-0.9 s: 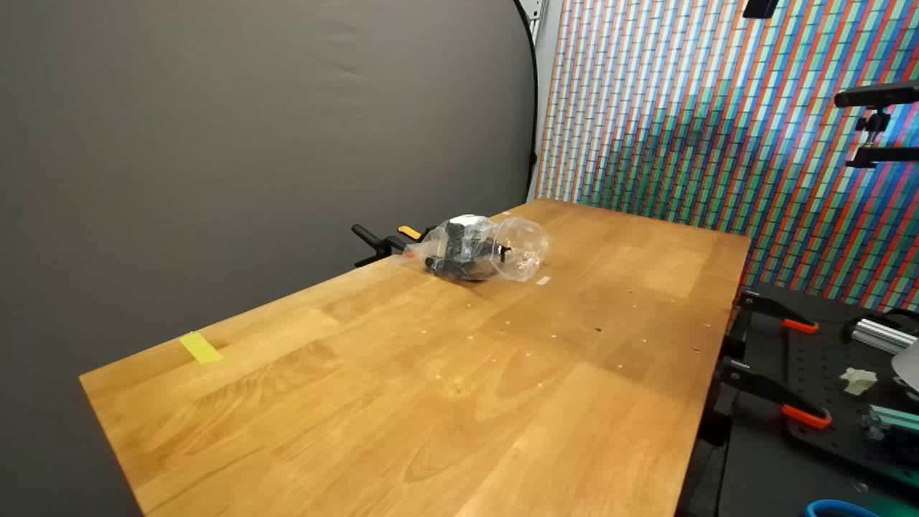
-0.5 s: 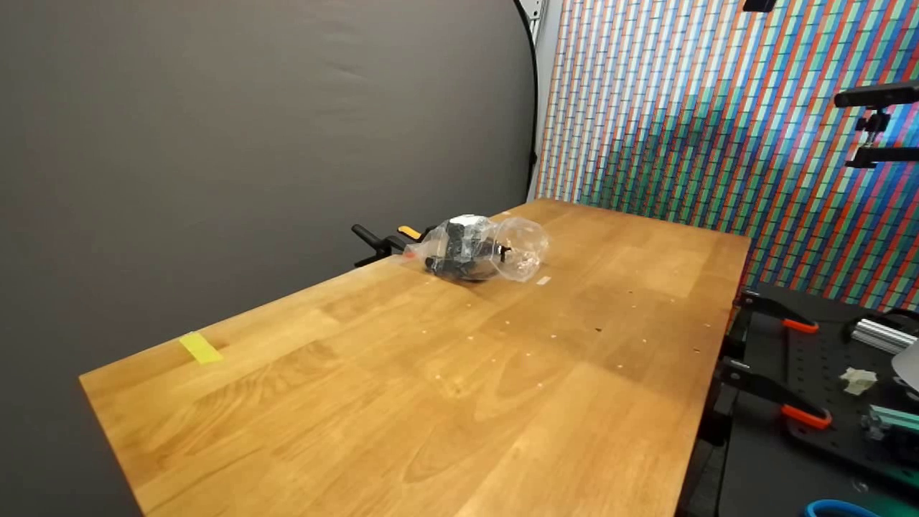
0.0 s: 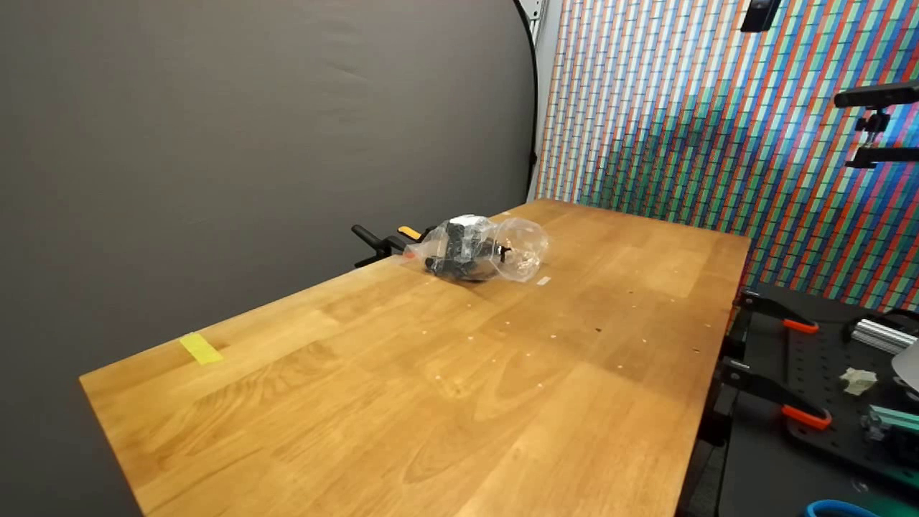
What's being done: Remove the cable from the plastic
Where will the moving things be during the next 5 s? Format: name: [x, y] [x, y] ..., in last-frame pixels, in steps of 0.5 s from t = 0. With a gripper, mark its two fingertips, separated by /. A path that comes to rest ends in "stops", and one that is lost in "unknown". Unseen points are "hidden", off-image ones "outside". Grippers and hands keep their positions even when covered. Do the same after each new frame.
gripper: [758, 32]/[750, 35] [715, 92]/[703, 103] [669, 158]/[649, 174] [626, 221]/[595, 237] [584, 238]/[550, 252] [556, 246]/[519, 256] [531, 244]/[492, 248] [518, 255]/[479, 257] [508, 264]/[484, 265] [501, 267]/[497, 267] [505, 246]/[501, 247]

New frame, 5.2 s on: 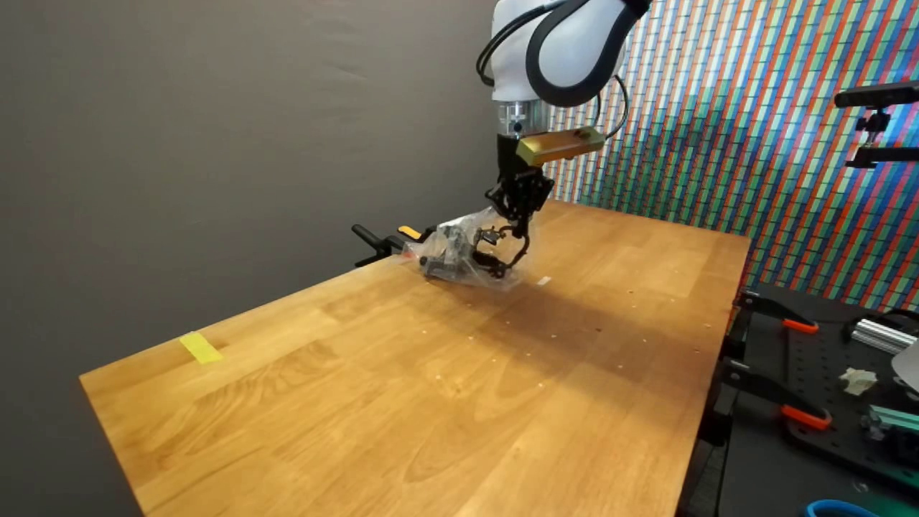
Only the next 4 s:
black cable harness: [477, 251] [525, 258] [630, 244] [646, 231] [581, 256] [536, 308] [541, 318] [558, 302] [561, 299]
clear plastic bag: [467, 250] [483, 259] [489, 263] [492, 263] [492, 263] [492, 262] [491, 260] stops
gripper: [522, 235]/[518, 236] [586, 208]/[584, 210] [653, 154]/[652, 155] [663, 100]/[664, 98] [597, 90]/[597, 86] [553, 222]/[551, 222] [564, 235]/[562, 235] [615, 218]/[604, 225] [639, 184]/[611, 199]

